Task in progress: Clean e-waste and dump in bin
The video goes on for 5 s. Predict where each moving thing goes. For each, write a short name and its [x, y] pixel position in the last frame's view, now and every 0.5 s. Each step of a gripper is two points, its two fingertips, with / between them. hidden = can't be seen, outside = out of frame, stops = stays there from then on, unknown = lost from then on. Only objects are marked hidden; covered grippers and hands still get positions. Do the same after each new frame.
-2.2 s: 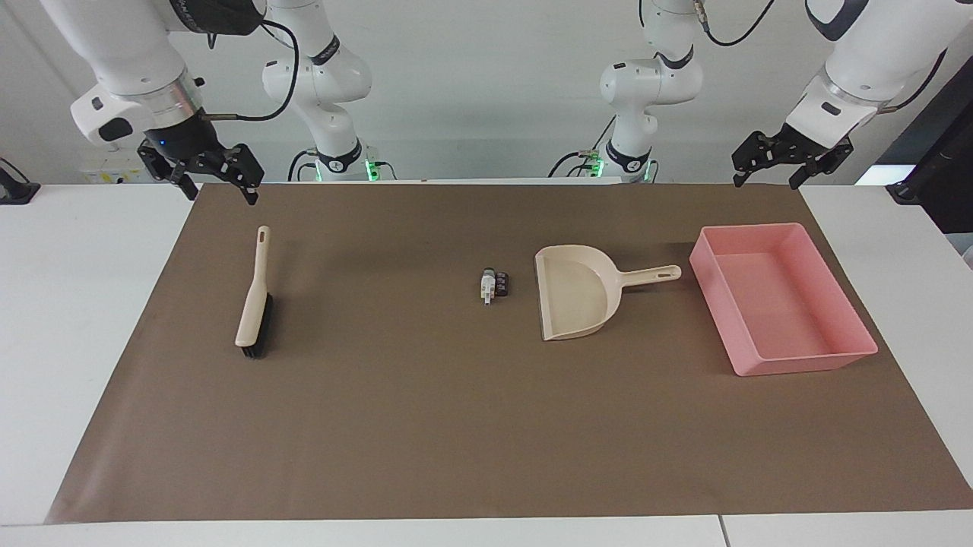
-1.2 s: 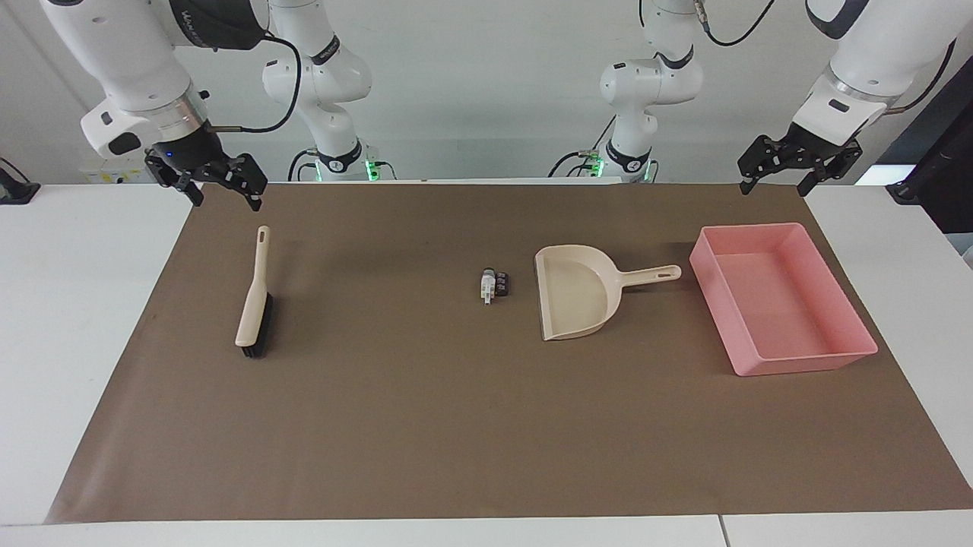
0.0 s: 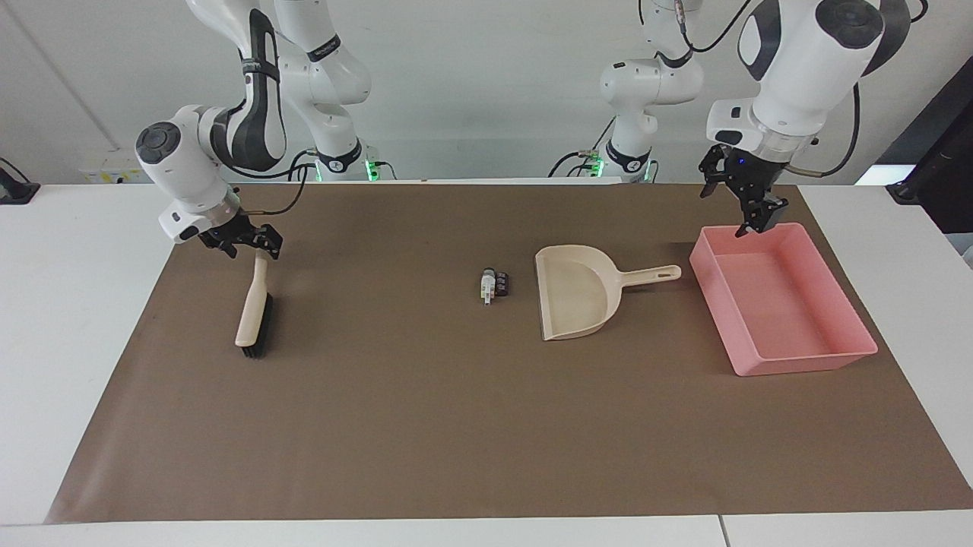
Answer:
beige hand brush: [255, 296] [255, 296] [255, 296] [257, 295] [307, 290] [368, 285] [409, 275] [446, 266] [492, 261] [531, 255] [526, 252]
white and green electrical switch: [488, 286] [488, 286] [488, 286] [488, 286] [488, 286] [488, 286] [488, 286] [488, 286] [512, 280] [538, 273] hidden
small black electronic part: [502, 284] [502, 284] [502, 284] [502, 284] [502, 284] [502, 284] [502, 284] [502, 284] [533, 280] [573, 276] [588, 279]
robot's left gripper: [709, 196]/[742, 232] [676, 222]/[695, 257] [640, 243]/[654, 274] [629, 256]/[640, 285] [629, 260]/[640, 288] [632, 272]/[637, 283] [641, 272]/[645, 283] [627, 261]/[630, 273] [619, 261]/[623, 272] [618, 262]/[622, 273] [619, 270]/[623, 280]
robot's right gripper: [235, 256]/[275, 257] [239, 261]/[277, 262] [249, 262]/[274, 262] [263, 261]/[274, 261] [287, 252]/[299, 252] [358, 245]/[370, 245] [397, 237]/[409, 237] [429, 231]/[440, 230] [462, 223]/[473, 220] [511, 220]/[520, 215] [515, 216]/[525, 211]

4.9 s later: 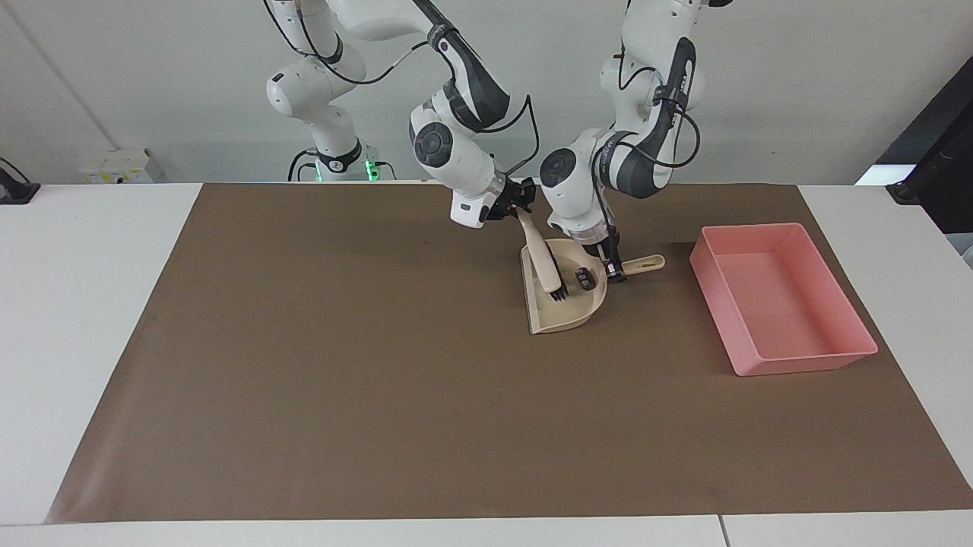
beige hand brush: [540, 252] [482, 251] [339, 274] [273, 287] [259, 292] [260, 289] [268, 286] stops
beige dustpan: [573, 283] [582, 286] [640, 273] [734, 262] [795, 265] [819, 274] [821, 278] [825, 270] [827, 256] [796, 244] [666, 257]
white and green electrical switch: hidden [561, 284] [618, 272] [714, 262] [776, 264] [800, 275] hidden hidden hidden hidden hidden
small black electronic part: [585, 278] [594, 283] [652, 272] [745, 258] [801, 259] [821, 269] [770, 298] [747, 294] [777, 290] hidden [794, 289]
robot's left gripper: [619, 267]/[622, 278] [628, 275]/[632, 286] [684, 263]/[689, 275] [798, 244]/[807, 256] [858, 238]/[870, 249] [896, 241]/[907, 253] [886, 242]/[895, 254] [892, 217]/[901, 230] [900, 197]/[911, 211] [867, 193]/[877, 206] [717, 230]/[722, 243]
robot's right gripper: [519, 216]/[529, 211] [474, 214]/[485, 212] [336, 231]/[348, 231] [269, 250]/[281, 250] [266, 258]/[277, 258] [260, 253]/[271, 253] [257, 252]/[276, 252] [246, 253]/[280, 252] [203, 244]/[253, 246] [162, 211]/[218, 219] [189, 214]/[245, 221]

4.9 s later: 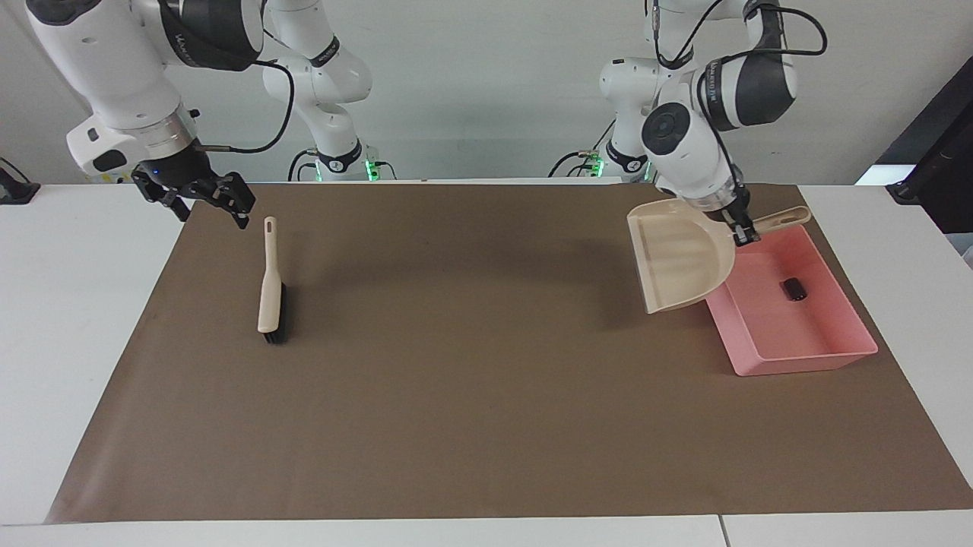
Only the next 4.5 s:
beige dustpan: [692, 252] [586, 270] [569, 277] stops
robot's left gripper: [753, 224]/[759, 237] [634, 250]/[638, 261] [609, 260]/[613, 274] [630, 240]/[654, 266] [666, 239]/[711, 246] [744, 223]/[794, 220] [776, 193]/[828, 189] stops
robot's right gripper: [186, 217]/[241, 224] [198, 204]/[253, 210] [213, 202]/[267, 206] [214, 202]/[268, 206] [214, 202]/[268, 206] [214, 202]/[268, 206] [218, 203]/[272, 207] [214, 206]/[269, 210] [211, 200]/[266, 204] [200, 200]/[255, 205]

